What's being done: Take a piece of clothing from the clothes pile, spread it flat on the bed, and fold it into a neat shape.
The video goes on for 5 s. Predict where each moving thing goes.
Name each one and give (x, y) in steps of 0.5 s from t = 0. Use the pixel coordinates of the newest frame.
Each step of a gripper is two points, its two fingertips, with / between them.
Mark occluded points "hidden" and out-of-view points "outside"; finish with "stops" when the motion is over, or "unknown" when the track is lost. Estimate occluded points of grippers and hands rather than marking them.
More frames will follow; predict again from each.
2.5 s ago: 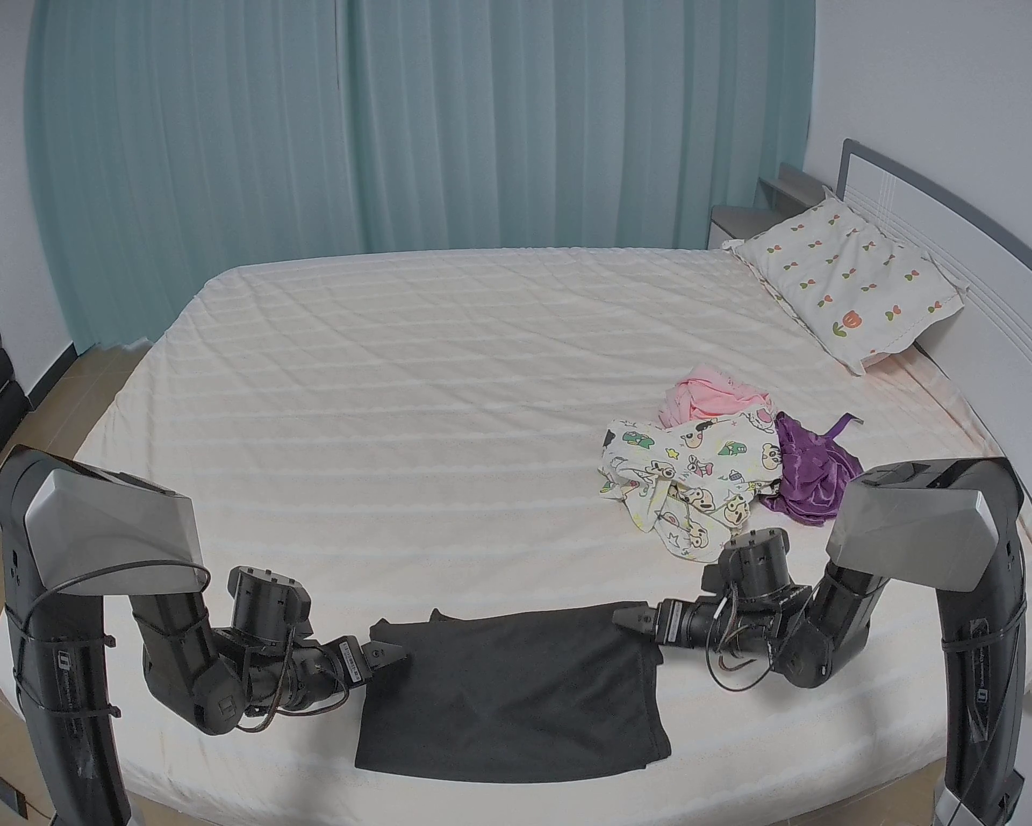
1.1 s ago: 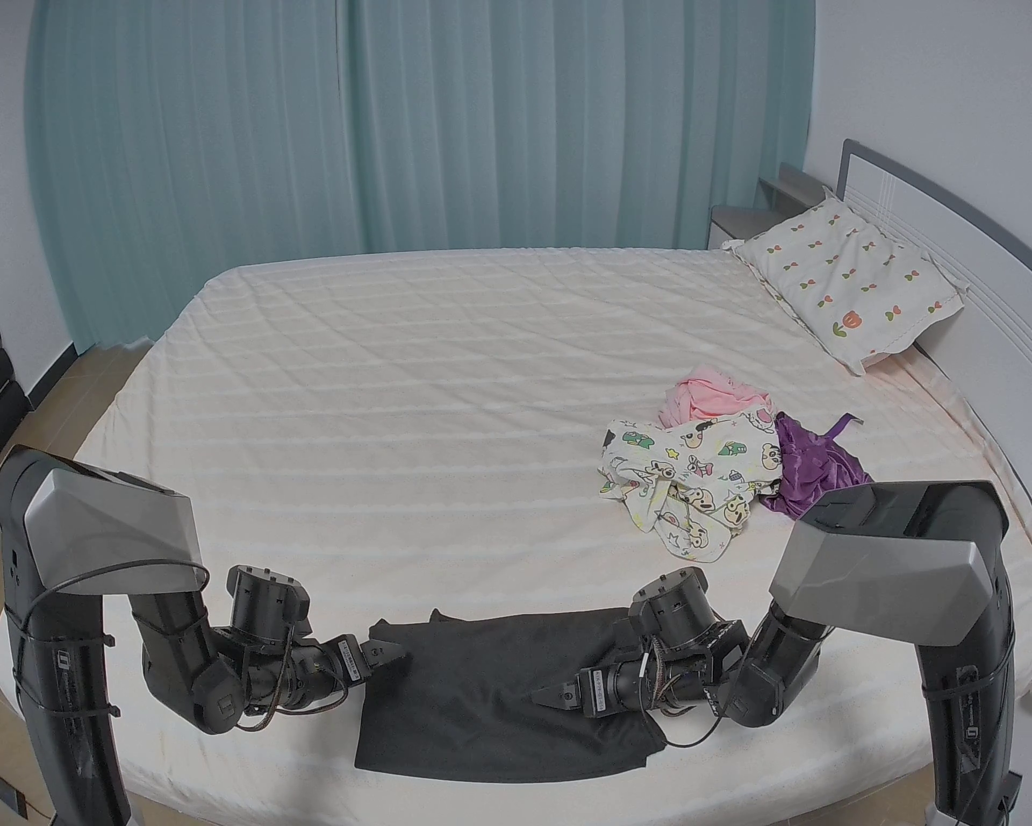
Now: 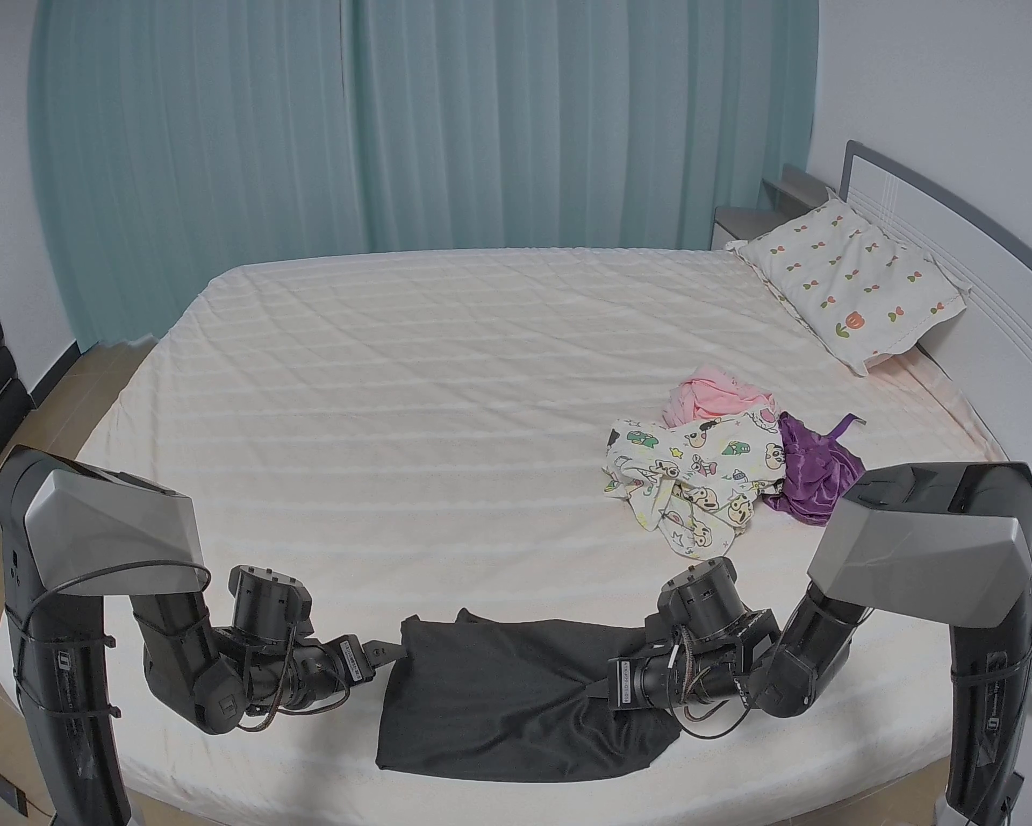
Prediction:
black shorts: (524, 700) (531, 700) (539, 700) (546, 700) (539, 700) (533, 709) (532, 705) (532, 698) (532, 690) stops
robot's left gripper: (341, 675)/(401, 651) (341, 675)/(401, 650) (341, 674)/(401, 649) (341, 674)/(401, 649) (342, 673)/(402, 649) (341, 673)/(401, 648) (343, 669)/(401, 641) (367, 656)/(426, 625) (372, 677)/(434, 649) stops
robot's right gripper: (591, 687)/(599, 687) (607, 680)/(615, 680) (617, 678)/(624, 679) (625, 677)/(632, 677) (621, 673)/(628, 673) (618, 665)/(678, 667) (632, 632)/(688, 647) (648, 613)/(702, 631) (654, 620)/(708, 637) (643, 625)/(691, 637) (666, 621)/(669, 622)

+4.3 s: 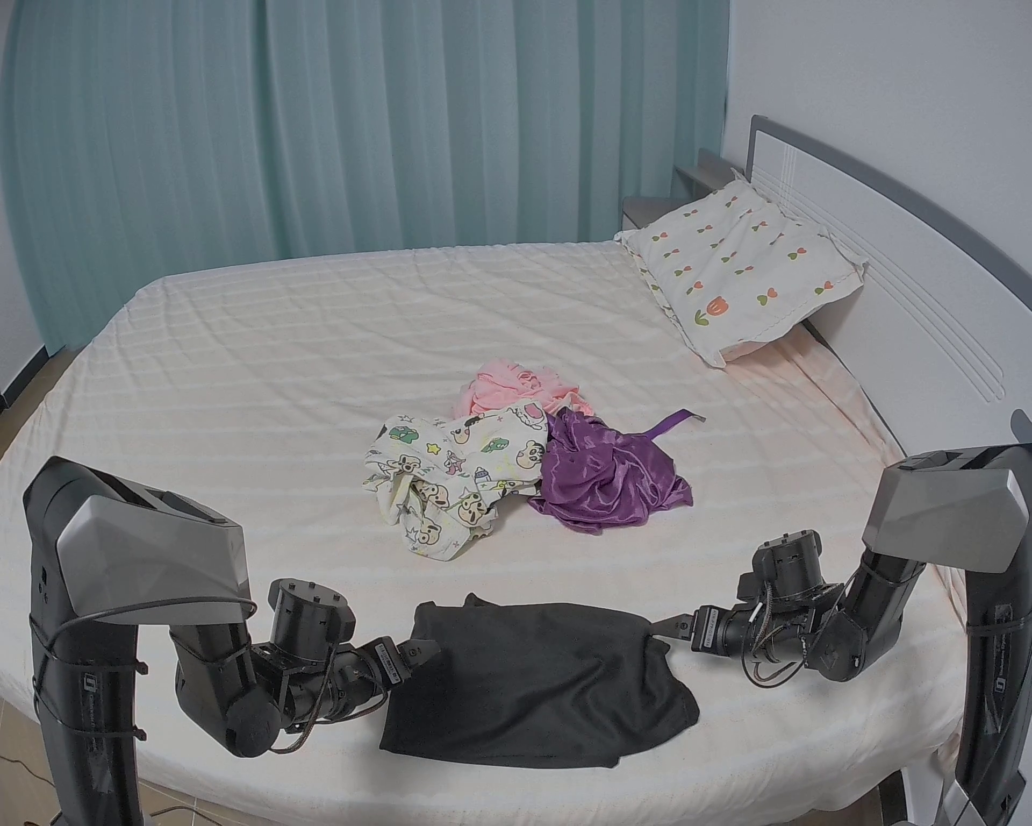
robot's right gripper: (654, 626)/(709, 640) (660, 630)/(663, 631) (687, 605)/(690, 606) (656, 643)/(709, 649) (662, 679)/(706, 667) (660, 703)/(686, 692) (682, 717)/(685, 716) (664, 699)/(709, 684) (629, 626)/(679, 634) (641, 613)/(644, 614) (638, 592)/(662, 603)

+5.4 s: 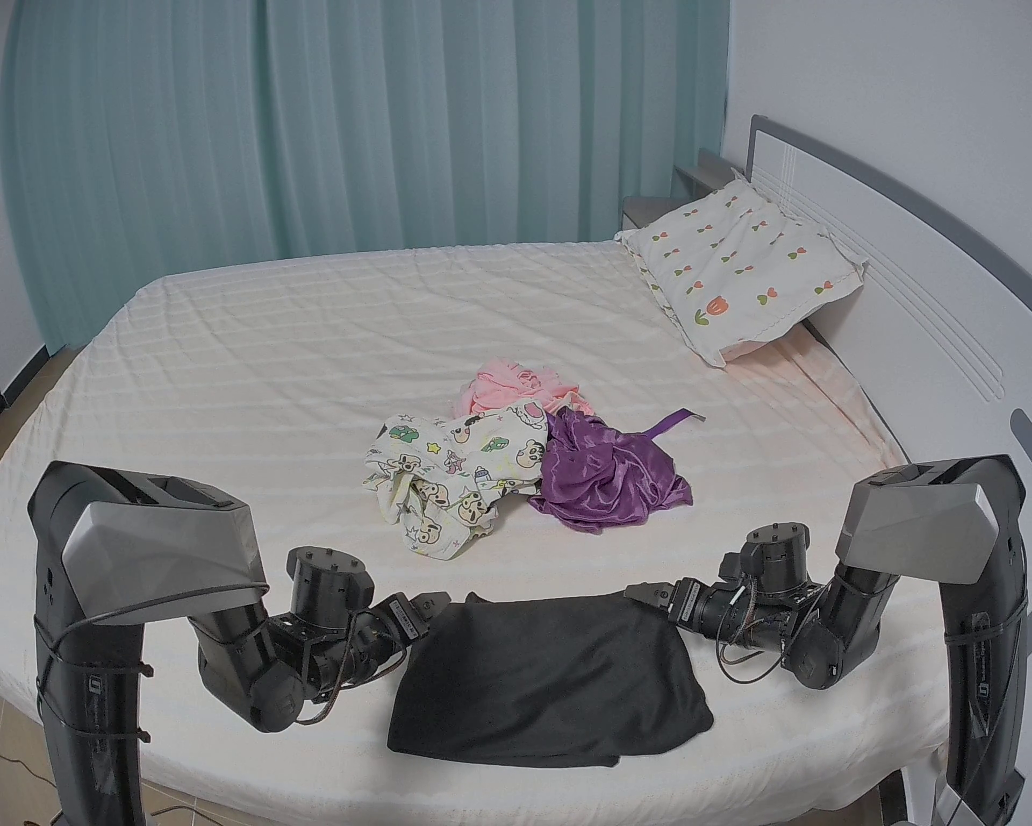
robot's left gripper: (387, 634)/(445, 599) (404, 623)/(467, 600) (419, 612)/(424, 610) (414, 613)/(419, 610) (412, 614)/(416, 611) (364, 619)/(421, 585) (309, 588)/(365, 546) (227, 594)/(287, 561) (102, 610)/(162, 595) (23, 644)/(83, 649) (12, 675)/(76, 689)
robot's right gripper: (629, 588)/(676, 611) (631, 592)/(677, 616) (631, 594)/(677, 620) (648, 606)/(656, 611) (661, 598)/(663, 600) (653, 553)/(696, 584) (716, 480)/(761, 518) (844, 491)/(891, 516) (957, 594)/(995, 585) (958, 690)/(1009, 656) (976, 688)/outside

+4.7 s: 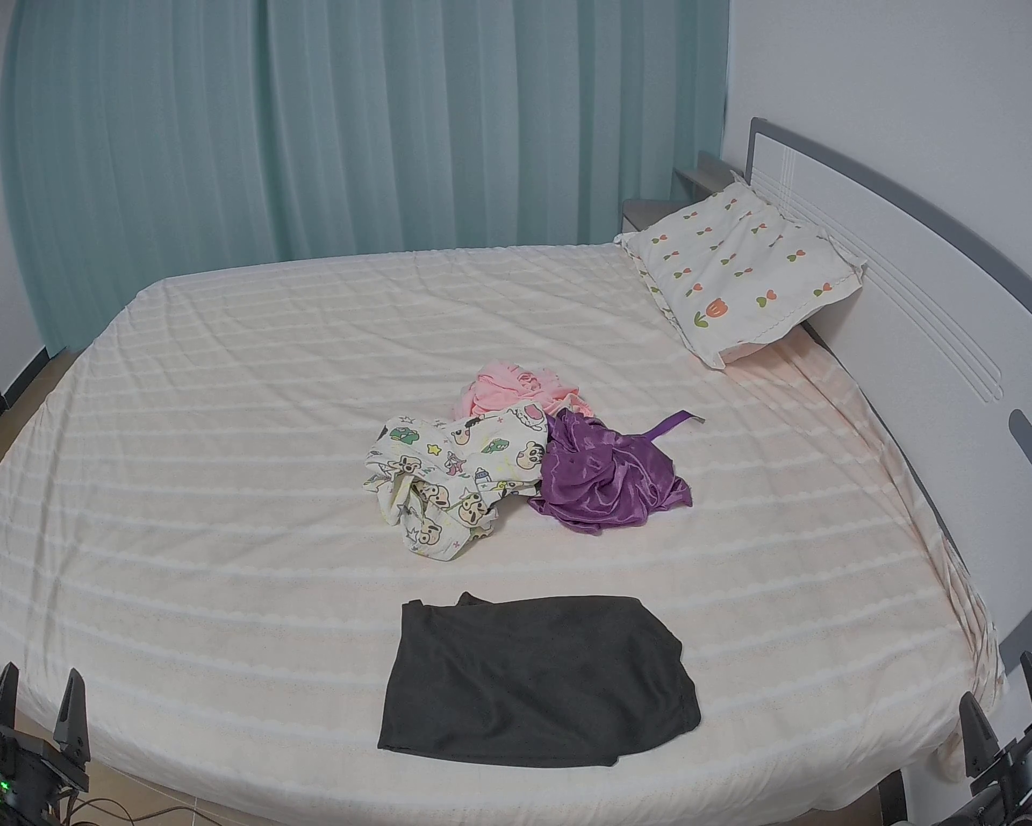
robot's left gripper: (15, 666)/(77, 673) (13, 676)/(78, 692) (50, 687)/(121, 727) stops
robot's right gripper: (968, 692)/(1023, 654) (975, 690)/outside (968, 697)/(1028, 653) (970, 695)/(1025, 656) (976, 690)/outside (957, 717)/(1018, 650) (972, 693)/(1030, 647) stops

